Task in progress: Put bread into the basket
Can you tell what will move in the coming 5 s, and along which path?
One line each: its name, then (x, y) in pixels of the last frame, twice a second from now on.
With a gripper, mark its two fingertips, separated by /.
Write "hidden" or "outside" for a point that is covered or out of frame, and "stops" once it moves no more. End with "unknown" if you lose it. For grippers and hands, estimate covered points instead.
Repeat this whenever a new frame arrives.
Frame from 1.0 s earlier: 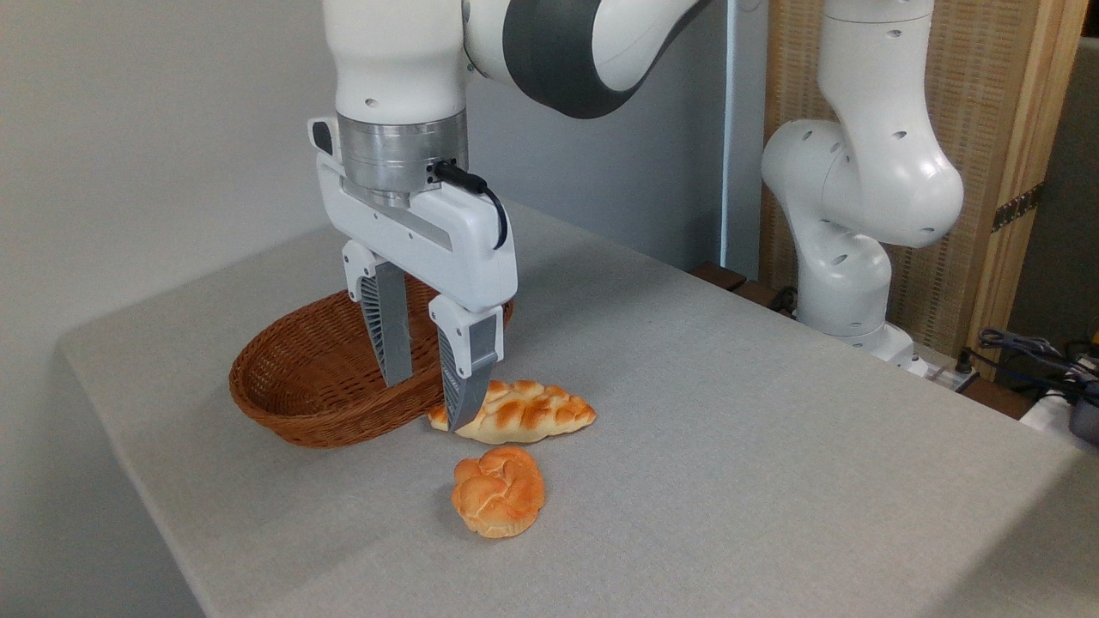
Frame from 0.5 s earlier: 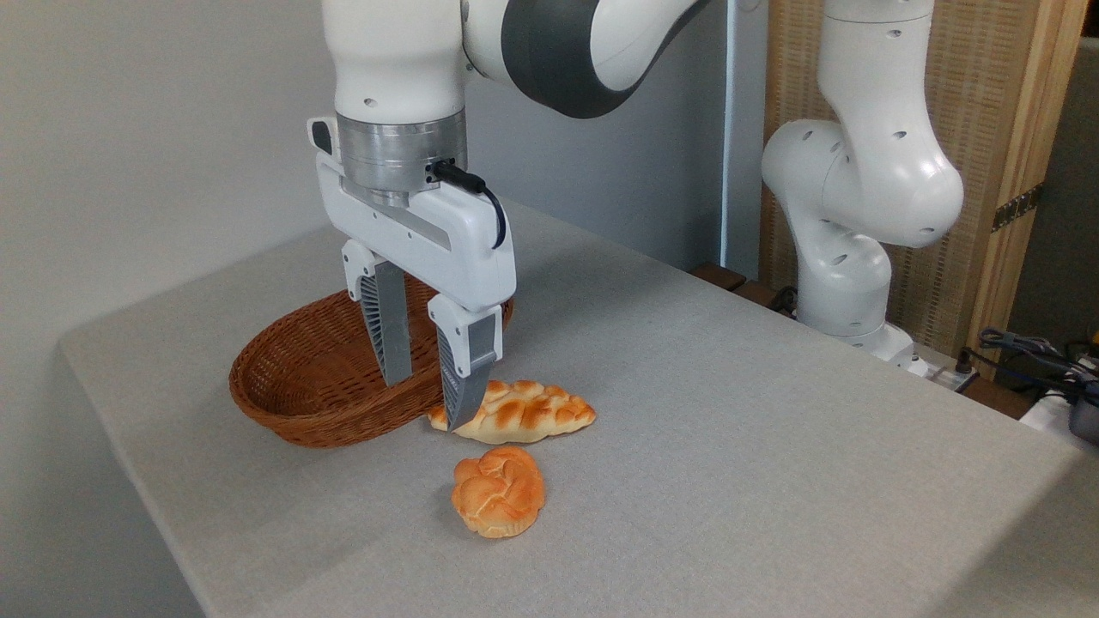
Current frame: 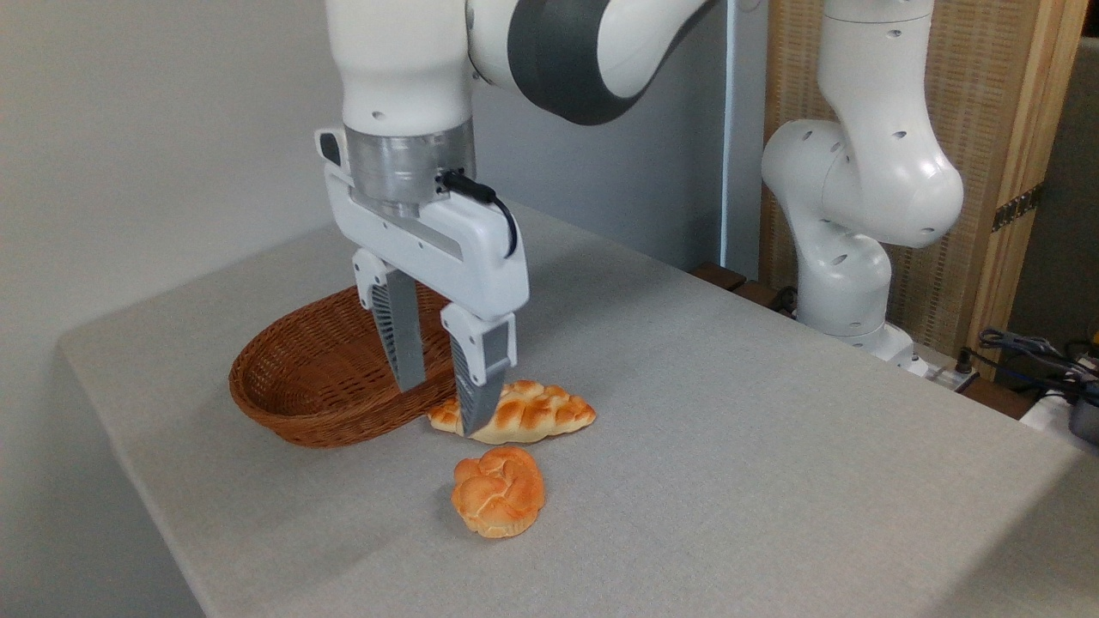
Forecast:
round bread roll: (498, 491) (498, 491) (486, 489) (470, 465) (465, 460) (467, 467) (409, 409) (371, 340) (377, 342) (401, 366) (400, 367)
robot gripper: (410, 388)/(474, 433) (469, 433)/(538, 479) (460, 486)/(524, 541) (445, 472)/(500, 527) (440, 465)/(491, 518) (445, 474)/(469, 501) (385, 410)/(410, 439) (345, 343)/(373, 373) (344, 340)/(375, 373) (344, 355)/(393, 399) (366, 410)/(428, 452)

